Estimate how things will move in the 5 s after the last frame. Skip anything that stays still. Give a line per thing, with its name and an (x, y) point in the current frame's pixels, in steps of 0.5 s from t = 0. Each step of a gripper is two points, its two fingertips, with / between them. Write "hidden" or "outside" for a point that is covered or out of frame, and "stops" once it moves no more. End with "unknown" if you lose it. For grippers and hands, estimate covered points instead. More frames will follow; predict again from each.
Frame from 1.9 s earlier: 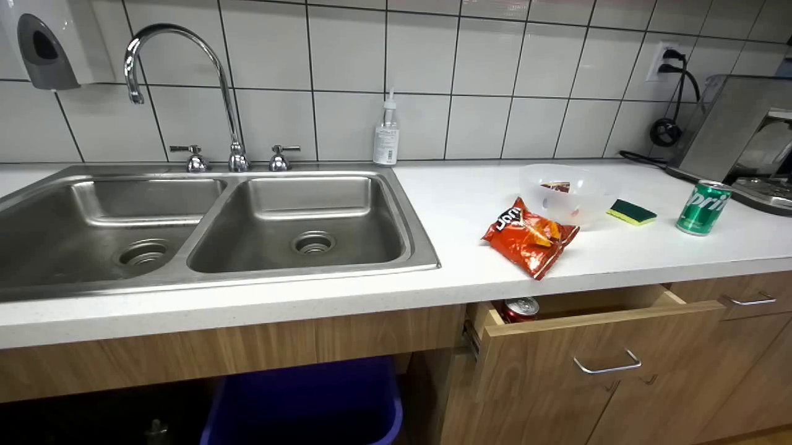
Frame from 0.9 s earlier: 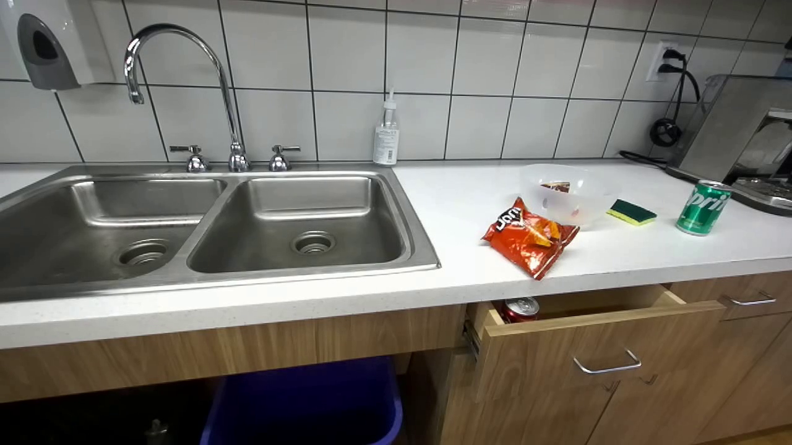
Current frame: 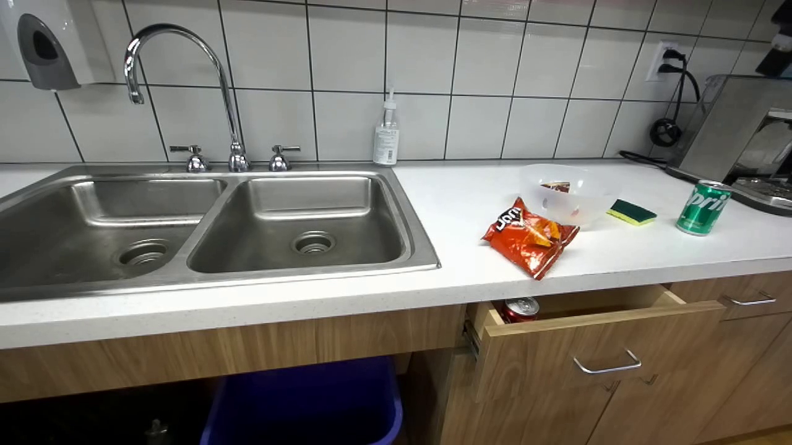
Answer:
gripper: outside/(770, 76) outside/(754, 95) outside/(740, 116) (789, 135)/(728, 136) (780, 147)/(720, 150) (769, 164)/(710, 169) (756, 190)/(699, 197) (735, 217)/(680, 226) (710, 246)/(657, 257) (703, 272)/(648, 284) (695, 279)/(638, 290)

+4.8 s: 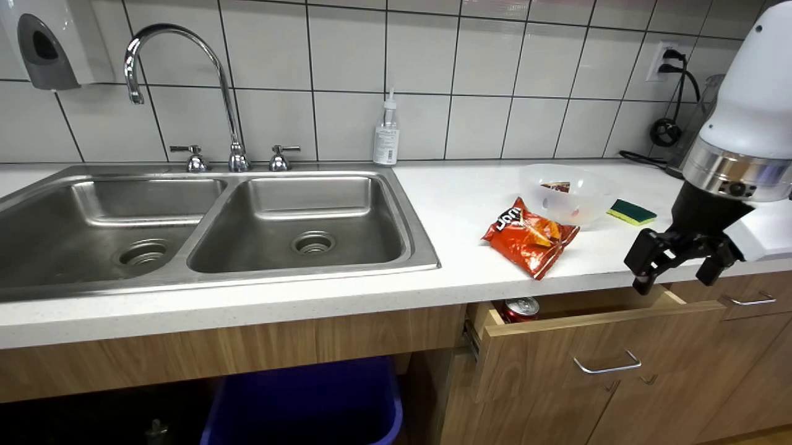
wooden drawer with metal handle: (582, 329) (582, 329) (582, 329) (582, 329) (582, 329) (582, 329) (583, 330) (584, 331) (592, 337) (607, 353) (622, 369)
red soda can: (517, 318) (517, 318) (517, 318) (517, 318) (517, 318) (517, 318) (518, 319) (520, 320) (526, 328) (541, 348) (557, 370)
gripper: (698, 280)/(641, 291) (694, 279)/(638, 289) (682, 290)/(627, 299) (651, 288)/(602, 297) (630, 293)/(583, 303) (619, 302)/(573, 312) (616, 307)/(570, 316) (620, 310)/(573, 318) (632, 322)/(583, 329) (654, 343)/(603, 351) (682, 369)/(628, 380)

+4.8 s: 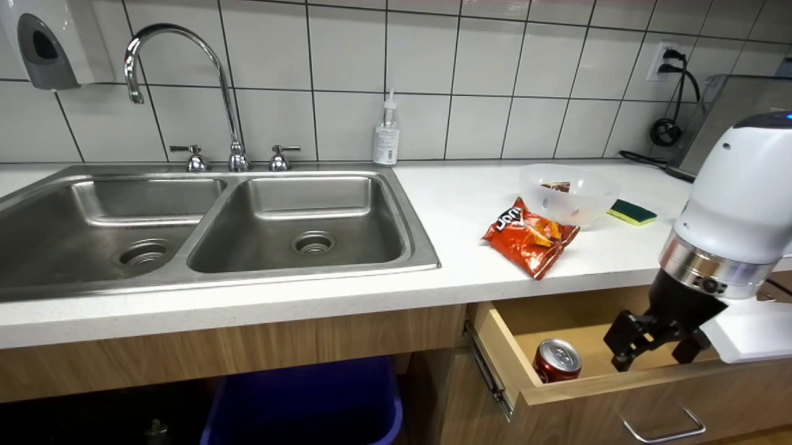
gripper: (672, 360)/(620, 370) (683, 372)/(631, 384) (683, 372)/(630, 383) (674, 356)/(622, 365) (658, 324)/(607, 332) (642, 290)/(592, 298) (623, 245)/(577, 255) (597, 210)/(555, 221) (563, 204)/(525, 216) (543, 199)/(511, 211) (547, 201)/(519, 215)

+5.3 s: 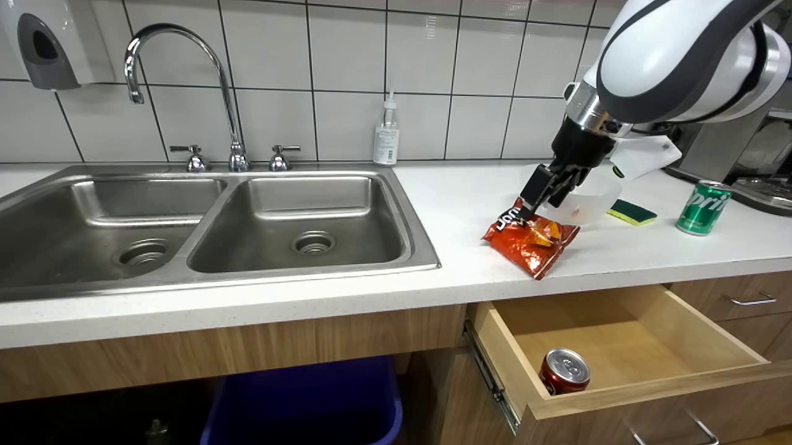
red Doritos bag: (530, 237) (530, 237) (534, 236) (537, 233) (538, 229) (543, 225) (557, 217) (571, 225) (596, 249) (624, 282) (639, 308)
gripper: (551, 204)/(525, 218) (555, 207)/(532, 221) (549, 214)/(536, 224) (543, 218)/(542, 219) (543, 218)/(543, 218) (545, 209)/(545, 209) (562, 202)/(562, 202) (578, 207)/(578, 207) (602, 229)/(601, 229) (630, 263)/(630, 263) (645, 287)/(645, 287)

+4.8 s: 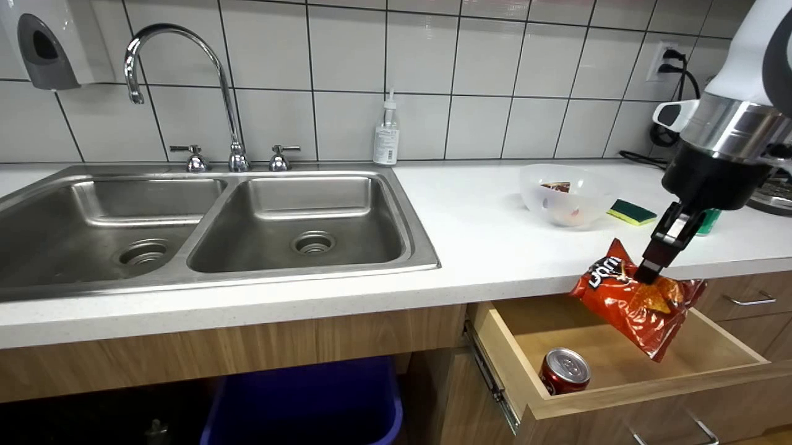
red Doritos bag: (637, 299) (642, 322) (622, 327) (600, 331) (590, 339) (588, 349) stops
gripper: (641, 278)/(641, 278) (645, 300)/(645, 300) (628, 312)/(627, 312) (599, 310)/(599, 310) (585, 314)/(585, 314) (590, 307)/(579, 319) (605, 276)/(581, 301) (609, 251)/(583, 275) (607, 231)/(579, 253) (600, 207)/(572, 227) (592, 191)/(563, 208)

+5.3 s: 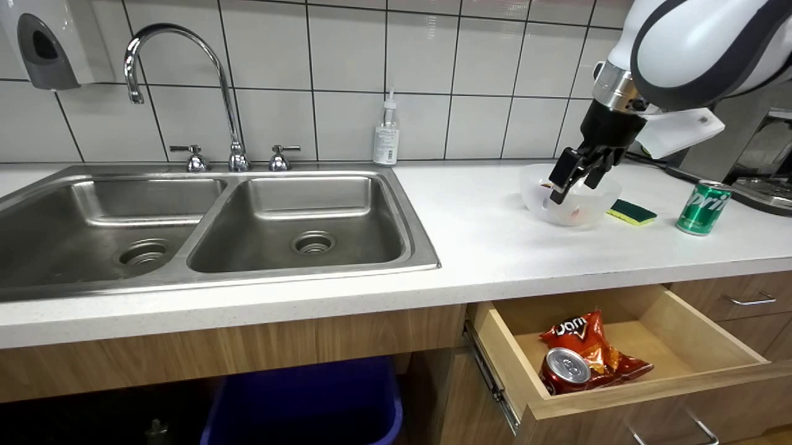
gripper: (587, 186)/(558, 202) (582, 180)/(551, 192) (581, 174)/(549, 183) (582, 171)/(550, 178) (570, 179)/(541, 187) (566, 182)/(537, 190) (570, 183)/(541, 191) (562, 191)/(545, 196) (555, 194)/(555, 194) (555, 194)/(555, 194) (555, 186)/(555, 186)

